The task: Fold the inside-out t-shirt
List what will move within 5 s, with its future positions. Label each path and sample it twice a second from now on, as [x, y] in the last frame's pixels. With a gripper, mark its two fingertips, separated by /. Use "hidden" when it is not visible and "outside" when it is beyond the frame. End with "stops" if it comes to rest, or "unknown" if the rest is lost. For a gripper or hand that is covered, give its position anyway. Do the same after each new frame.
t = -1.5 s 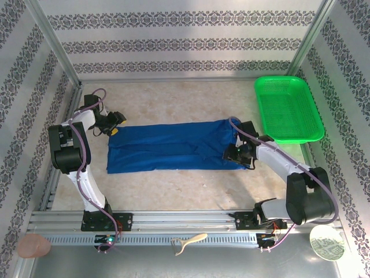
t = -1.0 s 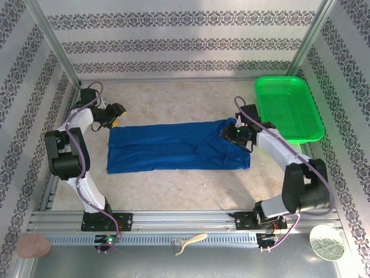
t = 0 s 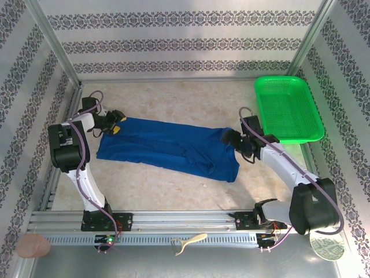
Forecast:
blue t-shirt: [171, 148] [171, 148] [171, 148] [170, 148] [168, 147] [183, 149] [186, 150] [176, 151] [160, 152] [150, 153] [150, 152]
robot's left gripper: [120, 127]/[125, 119] [120, 126]/[126, 117] [120, 127]/[126, 118] [120, 127]/[126, 118] [120, 130]/[127, 122] [132, 141]/[139, 134] [128, 133]/[136, 125] [118, 141]/[127, 133] [119, 142]/[127, 133] [119, 142]/[127, 133] [118, 138]/[125, 129]
robot's right gripper: [226, 140]/[240, 149] [224, 145]/[241, 154] [221, 149]/[235, 156] [217, 149]/[228, 154] [216, 146]/[216, 147] [237, 144]/[237, 144] [238, 136]/[239, 136] [214, 136]/[214, 136] [168, 135]/[169, 135] [136, 137]/[137, 137] [118, 133]/[131, 134]

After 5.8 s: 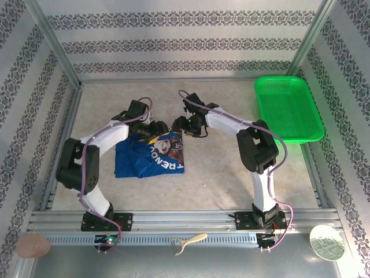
blue t-shirt: [150, 152] [150, 152] [150, 152] [150, 152] [151, 151] [151, 151] [162, 151] [181, 148] [189, 145] stops
robot's left gripper: [157, 139]/[167, 133] [133, 130]/[144, 123] [144, 140]/[157, 137] [141, 162]/[155, 164] [144, 160]/[144, 160] [114, 169]/[128, 164] [140, 154]/[154, 148] [156, 142]/[169, 138] [164, 112]/[176, 109] [168, 118]/[180, 113] [169, 124]/[181, 120]
robot's right gripper: [175, 131]/[186, 135] [176, 140]/[184, 142] [177, 140]/[184, 142] [178, 141]/[183, 142] [181, 141]/[181, 141] [181, 141]/[182, 141] [190, 142]/[190, 142] [211, 166]/[212, 167] [221, 144]/[229, 152] [207, 114]/[216, 118] [212, 113]/[212, 113]

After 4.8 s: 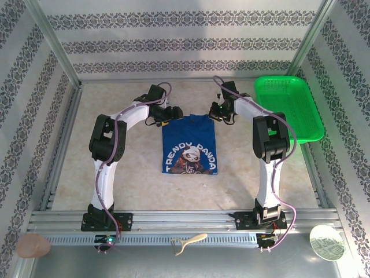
blue t-shirt: [189, 145] [193, 142] [192, 142] [192, 142] [192, 142] [193, 142] [193, 143] [194, 140] [197, 120] [193, 86] [194, 99]
robot's left gripper: [169, 123]/[181, 118] [169, 123]/[181, 119] [156, 111]/[171, 105] [157, 122]/[172, 116] [160, 123]/[175, 117] [172, 126]/[187, 120] [173, 126]/[183, 119] [176, 124]/[176, 124] [182, 107]/[182, 107] [178, 83]/[178, 83] [173, 135]/[173, 135]
robot's right gripper: [212, 117]/[212, 117] [209, 111]/[218, 115] [219, 91]/[232, 98] [211, 114]/[222, 120] [200, 115]/[210, 120] [201, 115]/[210, 119] [200, 118]/[205, 121] [202, 121]/[203, 121] [202, 93]/[202, 93] [209, 82]/[209, 83] [205, 135]/[205, 135]

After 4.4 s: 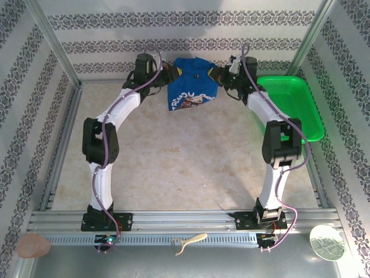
blue t-shirt: [193, 83] [194, 97] [195, 110] [197, 118] [198, 119] [200, 118] [200, 118] [200, 118] [188, 118] [132, 112] [131, 112]
robot's left gripper: [180, 73]/[180, 73] [173, 140]/[173, 140] [178, 114]/[179, 114] [170, 109]/[181, 106] [181, 93]/[192, 90] [185, 94]/[196, 90] [172, 104]/[186, 101] [173, 123]/[185, 119] [167, 124]/[168, 123] [107, 118]/[117, 110] [97, 117]/[116, 111]
robot's right gripper: [208, 73]/[208, 74] [204, 141]/[204, 141] [209, 113]/[209, 113] [215, 110]/[220, 116] [210, 106]/[213, 109] [211, 109]/[214, 113] [224, 92]/[228, 97] [230, 112]/[235, 118] [236, 120]/[242, 126] [243, 123]/[254, 134] [256, 127]/[274, 136]

